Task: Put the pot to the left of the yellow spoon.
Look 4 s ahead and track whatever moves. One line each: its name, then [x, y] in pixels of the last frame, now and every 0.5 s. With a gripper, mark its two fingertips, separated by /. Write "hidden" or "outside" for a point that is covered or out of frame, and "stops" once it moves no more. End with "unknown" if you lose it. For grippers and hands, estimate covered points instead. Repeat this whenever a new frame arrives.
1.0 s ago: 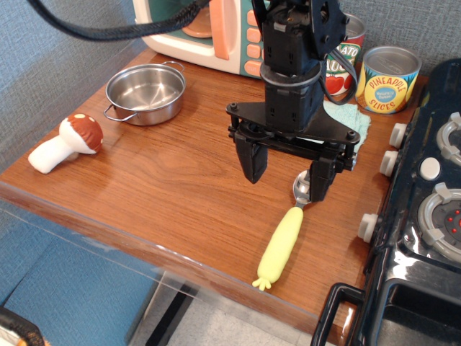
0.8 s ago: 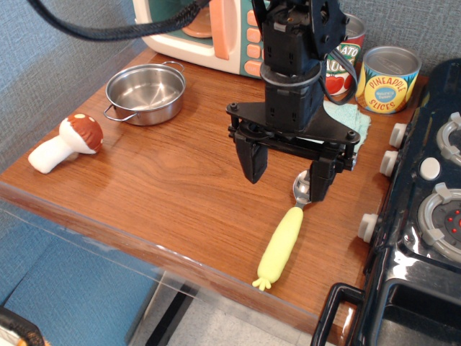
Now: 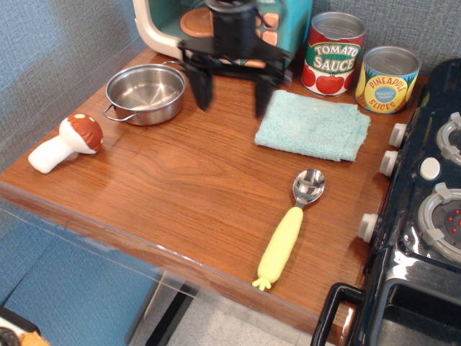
small steel pot: [145, 94] [145, 94] [145, 94] [143, 94] [138, 88] [149, 95] [180, 156] [180, 189] [183, 201]
black robot gripper: [204, 110]/[259, 118] [158, 95]/[203, 104] [154, 99]/[194, 110] [166, 110]/[184, 117] [166, 97]/[177, 102] [182, 107]/[194, 113] [217, 174]/[229, 180] [212, 203]/[234, 214] [207, 207]/[246, 223]

